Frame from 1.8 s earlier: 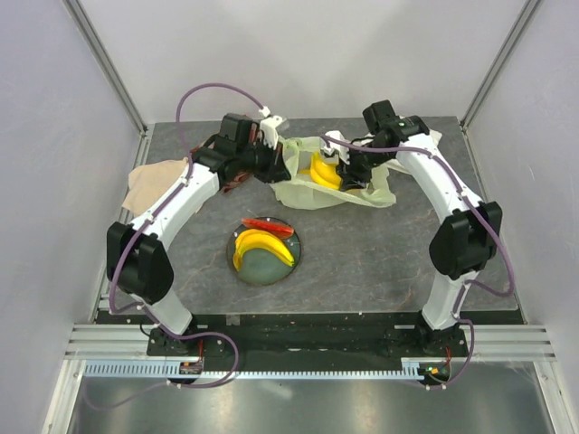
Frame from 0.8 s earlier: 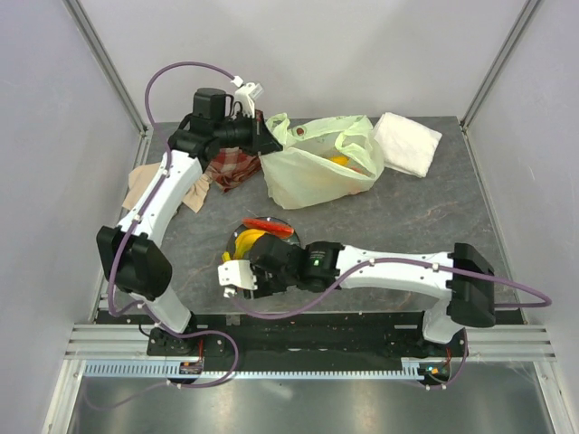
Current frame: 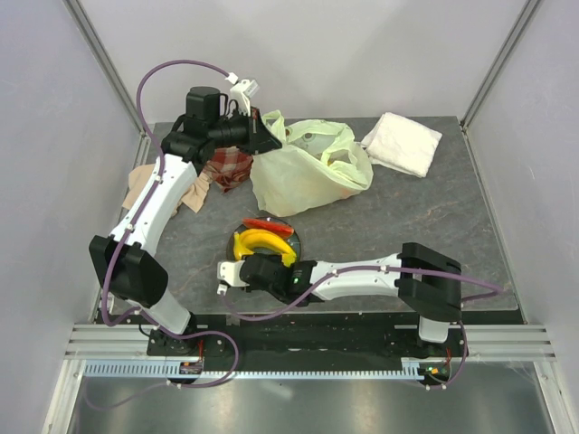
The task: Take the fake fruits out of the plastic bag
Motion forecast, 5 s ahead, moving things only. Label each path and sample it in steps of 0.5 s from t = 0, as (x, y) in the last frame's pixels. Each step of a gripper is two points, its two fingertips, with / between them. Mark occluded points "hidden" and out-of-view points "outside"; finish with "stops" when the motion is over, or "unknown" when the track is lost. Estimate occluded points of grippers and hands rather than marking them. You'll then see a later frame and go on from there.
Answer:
light green plastic bag: (309, 166) (309, 168) (309, 168) (310, 167) (310, 172) (309, 188) (303, 193) (299, 188) (297, 185) (300, 178) (302, 170)
yellow banana bunch: (261, 258) (261, 262) (260, 267) stops
yellow mango: hidden (327, 169) (329, 168) (329, 168) hidden (299, 187) (296, 187) (291, 176) (287, 171) (291, 162) (292, 165)
red plaid cloth: (232, 162) (232, 162) (232, 162) (232, 162) (232, 160) (241, 148) (244, 145) (243, 145) (242, 145) (238, 151) (233, 157)
robot's left gripper: (281, 145)/(281, 145) (281, 150)/(281, 150) (281, 152)/(281, 152) (281, 151)/(281, 151) (281, 155)/(281, 155) (273, 194)/(273, 194) (265, 205)/(265, 205) (257, 209)/(257, 209) (260, 206)/(260, 206) (262, 199)/(262, 199) (262, 189)/(262, 189)
robot's right gripper: (262, 268)/(263, 256) (261, 271)/(262, 260) (262, 279)/(262, 261) (260, 291)/(259, 262) (264, 218)/(278, 187) (306, 157)/(309, 153) (303, 185)/(310, 177) (297, 182)/(311, 170) (289, 176)/(304, 164) (286, 177)/(295, 171) (305, 156)/(315, 148)

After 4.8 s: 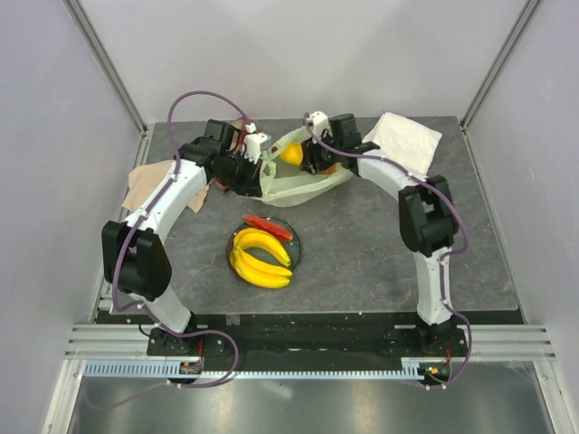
light green plastic bag: (303, 172) (301, 166) (298, 160) (290, 163) (279, 168) (278, 169) (275, 170) (280, 177) (281, 183) (319, 170) (332, 176)
yellow mango: (295, 155) (286, 188) (277, 221) (264, 241) (260, 255) (264, 260) stops
oblong yellow-orange fruit: (326, 170) (317, 164) (309, 157) (301, 162) (290, 169) (290, 168) hidden (285, 173) (283, 173) (327, 157) (338, 161)
red plaid cloth: (233, 156) (232, 160) (229, 165) (221, 164) (215, 165) (215, 165) (215, 165) (221, 162) (229, 159) (235, 161) (235, 161)
robot's left gripper: (261, 194)/(261, 194) (262, 178)/(262, 178) (262, 160)/(262, 160) (255, 150)/(255, 150) (254, 149)/(254, 149) (254, 149)/(254, 149) (255, 149)/(255, 149) (259, 175)/(259, 175) (263, 180)/(263, 180) (273, 179)/(273, 179) (290, 191)/(290, 191)
robot's right gripper: (301, 168)/(310, 161) (317, 179)/(325, 169) (294, 235)/(298, 221) (273, 254)/(282, 249) (273, 265)/(284, 260) (273, 273)/(290, 265) (287, 261)/(305, 250) (299, 178)/(308, 171) (280, 185)/(288, 181) (342, 170)/(356, 168) (323, 169)/(331, 156)

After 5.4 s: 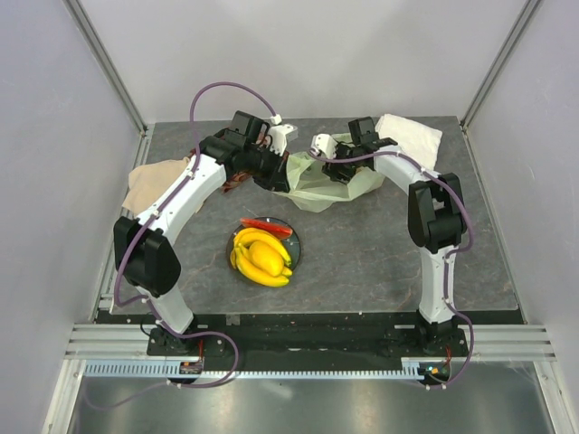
light green plastic bag: (333, 177) (333, 174) (332, 170) (341, 171) (338, 164) (324, 160) (320, 159) (317, 158) (313, 157) stops
oblong yellow-orange fruit: hidden hidden hidden (342, 144) (339, 159) (296, 210) (297, 231) (302, 237) (307, 244) (305, 245) (301, 244)
robot's left gripper: (289, 190)/(289, 190) (289, 189)/(289, 189) (289, 188)/(289, 188) (291, 181)/(291, 181) (289, 159)/(289, 159) (277, 150)/(277, 150) stops
robot's right gripper: (331, 179)/(335, 163) (329, 168)/(333, 149) (337, 159)/(339, 151) (329, 144)/(334, 136) (327, 153)/(332, 147) (269, 218)/(271, 207) (284, 222)/(292, 219) (295, 214)/(305, 218) (300, 234)/(310, 238) (298, 237)/(308, 241) (293, 235)/(304, 239)

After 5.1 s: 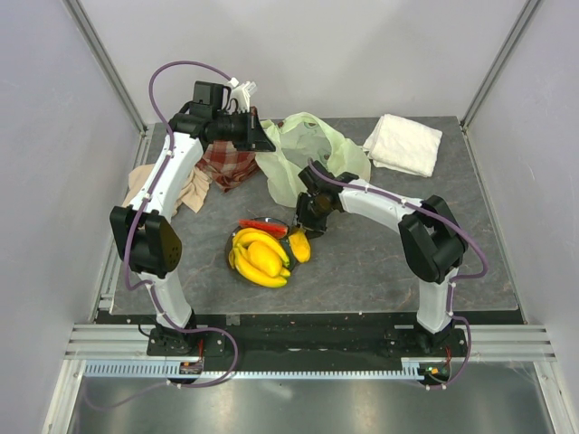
oblong yellow-orange fruit: (299, 244) (297, 247) (297, 249) (322, 244) (348, 235) (362, 233) (366, 233) (350, 229) (340, 224) (340, 220) (338, 217)
robot's right gripper: (291, 236)/(302, 239) (285, 236)/(304, 242) (290, 237)/(311, 243) (296, 229)/(315, 232) (326, 233)/(345, 226) (354, 243)/(372, 232) (364, 236)/(375, 229) (325, 226)/(327, 225) (322, 226)/(339, 216) (339, 224)/(356, 212) (343, 226)/(351, 221)

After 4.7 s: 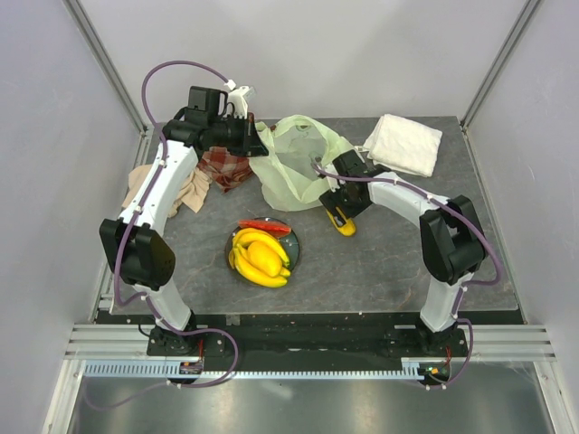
oblong yellow-orange fruit: (340, 219) (337, 215) (306, 239) (296, 235) (305, 241) (301, 244) (295, 247) stops
robot's left gripper: (268, 153)/(268, 153) (268, 153)/(268, 153) (269, 152)/(269, 152) (267, 151)/(267, 151) (266, 151)/(266, 151) (266, 151)/(266, 151) (266, 151)/(266, 151) (266, 151)/(266, 151) (267, 152)/(267, 152) (269, 165)/(269, 165) (275, 170)/(275, 170)
robot's right gripper: (338, 225)/(354, 212) (338, 225)/(347, 220) (301, 251)/(310, 247) (294, 243)/(304, 242) (305, 250)/(316, 249) (301, 255)/(311, 254) (293, 253)/(303, 253) (286, 254)/(306, 254) (299, 238)/(318, 238) (299, 165)/(309, 162) (294, 181)/(304, 179)

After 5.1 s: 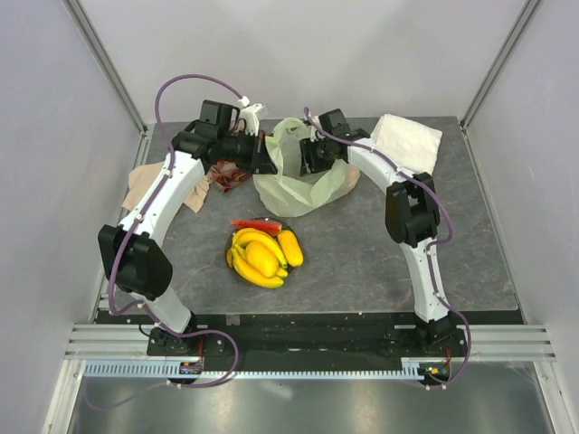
light green plastic bag: (304, 170) (327, 171) (332, 170) (331, 171) (336, 168) (352, 168) (357, 165) (358, 166) (355, 167) (356, 167) (361, 170)
small orange fruit: hidden (352, 172) hidden hidden (361, 170) (376, 172) (380, 171) (378, 171) (377, 170) (379, 166) hidden
red plaid cloth: (229, 165) (229, 160) (227, 153) (227, 153) (227, 152) (226, 150) stops
robot's left gripper: (277, 171)/(277, 171) (306, 181)/(306, 181) (309, 182)/(309, 182) (309, 182)/(309, 182) (309, 184)/(309, 184) (321, 179)/(321, 179) (324, 182)/(324, 182) stops
robot's right gripper: (302, 174)/(313, 172) (344, 170)/(362, 159) (344, 169)/(360, 159) (327, 183)/(342, 175) (346, 166)/(363, 154) (387, 170)/(394, 167) (395, 170)/(408, 164) (369, 147)/(379, 142) (352, 165)/(364, 159) (365, 171)/(381, 162) (377, 173)/(396, 162)

